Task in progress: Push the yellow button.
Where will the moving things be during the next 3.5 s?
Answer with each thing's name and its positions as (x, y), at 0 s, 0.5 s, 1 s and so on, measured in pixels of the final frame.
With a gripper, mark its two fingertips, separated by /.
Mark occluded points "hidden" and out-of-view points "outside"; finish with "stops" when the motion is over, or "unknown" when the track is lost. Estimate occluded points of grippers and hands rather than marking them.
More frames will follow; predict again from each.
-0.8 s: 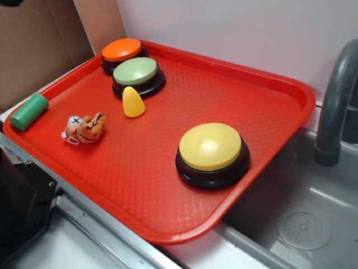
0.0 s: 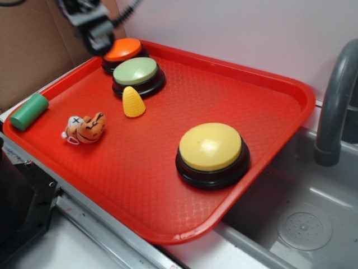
robot's right gripper: (86, 27)/(105, 54) (170, 86)/(185, 121) (202, 117)/(215, 149) (201, 137)/(215, 167) (203, 138)/(220, 170) (178, 99)/(195, 132) (154, 94)/(170, 125) (130, 76)/(148, 102)

